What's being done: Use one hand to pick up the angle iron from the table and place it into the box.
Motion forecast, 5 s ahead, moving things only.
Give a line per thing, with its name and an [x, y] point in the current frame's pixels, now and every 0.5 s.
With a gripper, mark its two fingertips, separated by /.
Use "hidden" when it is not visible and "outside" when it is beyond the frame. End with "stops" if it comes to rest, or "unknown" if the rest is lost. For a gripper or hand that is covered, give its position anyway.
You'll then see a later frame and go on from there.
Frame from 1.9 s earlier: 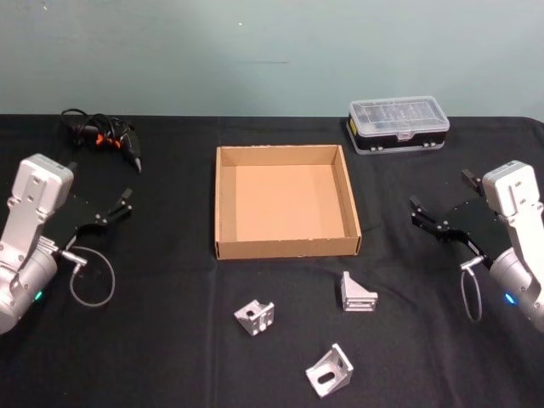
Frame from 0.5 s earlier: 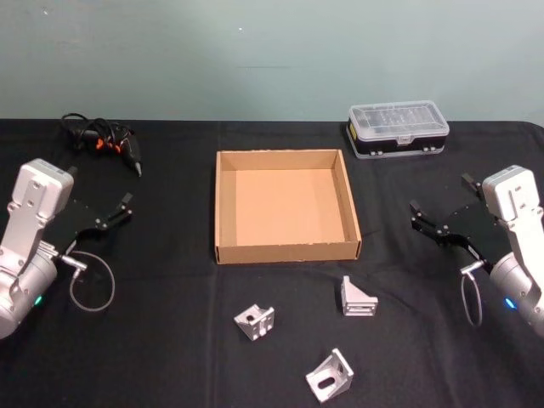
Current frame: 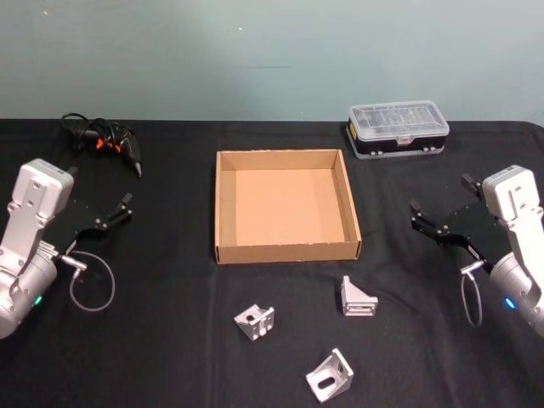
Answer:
robot's right gripper: [416, 202]/[464, 177] [422, 198]/[471, 174] [424, 213]/[467, 178] [405, 291]/[429, 239] [396, 321]/[415, 268] [380, 329]/[397, 277] [364, 330]/[382, 279] [359, 326]/[377, 278] [359, 318]/[370, 288] [364, 309]/[367, 302] [364, 306]/[366, 301]

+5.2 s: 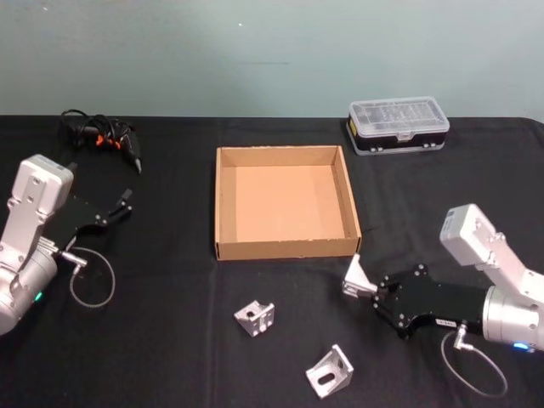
silver angle bracket: [358, 279] [349, 239] [336, 202] [326, 193] [321, 195] [318, 199] [315, 203] stops
robot's right gripper: [363, 295]/[365, 290] [347, 245]/[350, 241] [333, 207]/[337, 205] [323, 205]/[327, 203] [318, 208]/[321, 206] [316, 211]/[323, 207] [307, 203]/[334, 189] [313, 208]/[354, 185] [343, 228]/[385, 200] [343, 294]/[385, 260] [332, 349]/[372, 312]

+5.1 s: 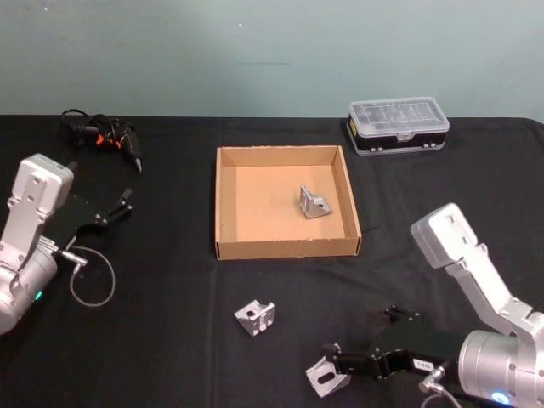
silver angle bracket: [330, 371] [330, 371] [330, 371] [330, 371] [328, 380] [330, 347] [334, 303] [314, 228] [281, 204] [274, 205] [274, 209]
robot's right gripper: [330, 353]/[370, 317] [323, 370]/[363, 334] [317, 378]/[357, 342] [321, 372]/[350, 346] [331, 366]/[340, 357] [335, 364]/[339, 360] [346, 291]/[350, 287] [328, 209]/[333, 206] [286, 189]/[291, 187] [280, 193]/[284, 190] [278, 198]/[282, 196]

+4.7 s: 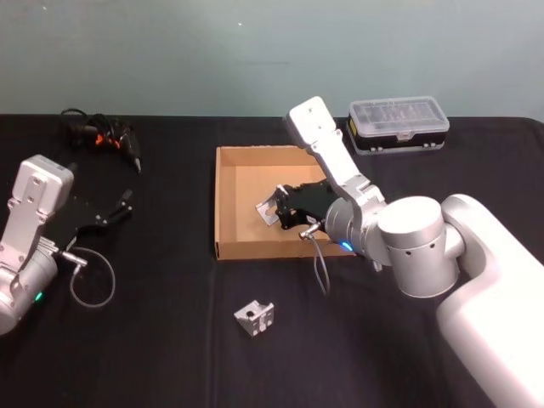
silver angle bracket: [274, 207] [274, 211] [274, 216] stops
robot's right gripper: [281, 195]/[285, 193] [277, 201]/[281, 198] [275, 203]/[287, 194] [279, 194]/[314, 171] [300, 215]/[340, 177] [304, 251]/[330, 196] [306, 305]/[308, 240] [302, 339]/[291, 274] [286, 347]/[270, 285] [274, 351]/[257, 291] [268, 348]/[251, 289]

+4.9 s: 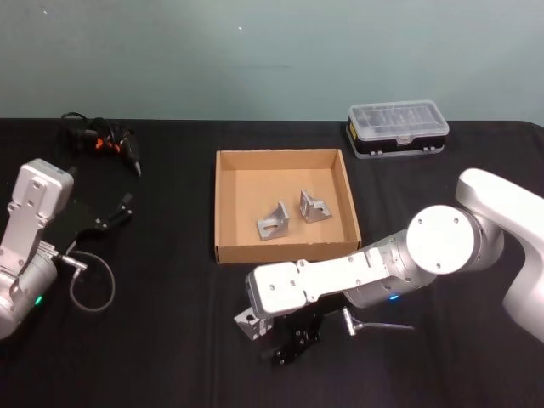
silver angle bracket: [255, 317] [255, 317] [255, 315] [256, 301] [271, 255] [287, 209] [294, 174] [271, 186] [247, 198] [241, 212] [239, 230]
robot's right gripper: [268, 348]/[251, 289] [266, 340]/[253, 289] [262, 324]/[256, 299] [260, 313]/[259, 307] [257, 294]/[257, 289] [292, 201]/[295, 197] [296, 171]/[299, 167] [262, 171]/[265, 167] [243, 202]/[245, 198] [240, 217]/[243, 214] [240, 221]/[245, 215]

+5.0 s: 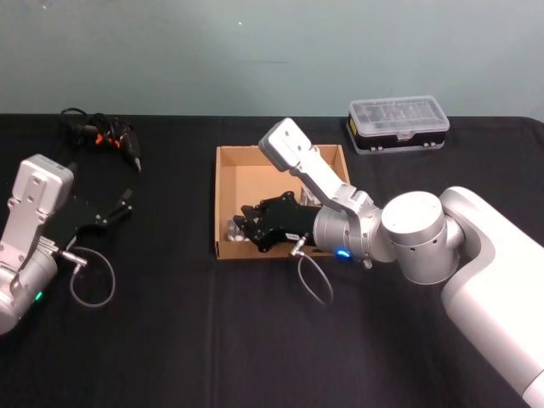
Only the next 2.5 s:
robot's right gripper: [240, 221]/[245, 215] [236, 219]/[255, 196] [249, 196]/[287, 162] [298, 176]/[343, 141] [343, 180]/[392, 148] [359, 186]/[409, 157]

